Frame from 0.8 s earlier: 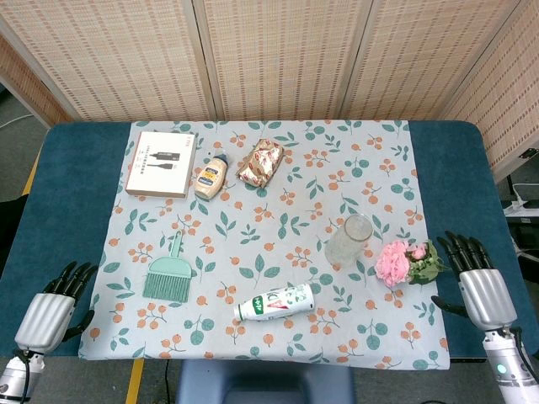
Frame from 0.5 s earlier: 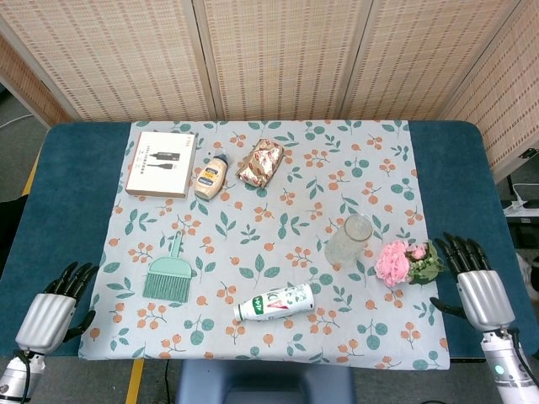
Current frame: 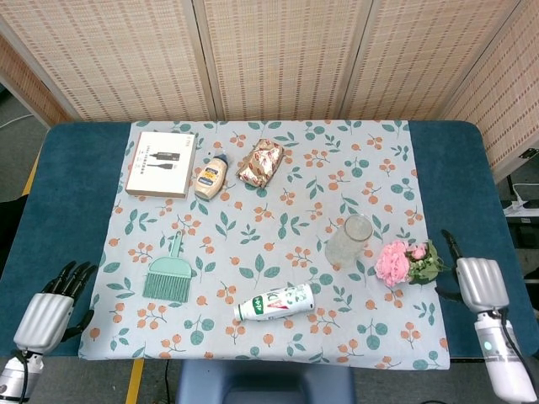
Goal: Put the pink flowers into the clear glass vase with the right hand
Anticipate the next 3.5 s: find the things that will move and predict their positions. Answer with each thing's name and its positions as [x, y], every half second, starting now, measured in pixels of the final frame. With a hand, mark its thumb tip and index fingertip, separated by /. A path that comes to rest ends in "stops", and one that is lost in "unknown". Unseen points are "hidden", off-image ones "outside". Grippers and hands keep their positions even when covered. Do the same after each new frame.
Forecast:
pink flower bouquet: [410, 263] [409, 263] [419, 266] [419, 257] [406, 245] [375, 231] [376, 232] [374, 235]
right robot hand: [435, 289]/[442, 231] [406, 287]/[404, 242] [418, 281]/[419, 249] [431, 280]/[430, 248] [427, 273]/[424, 240] [398, 259]/[393, 225] stops

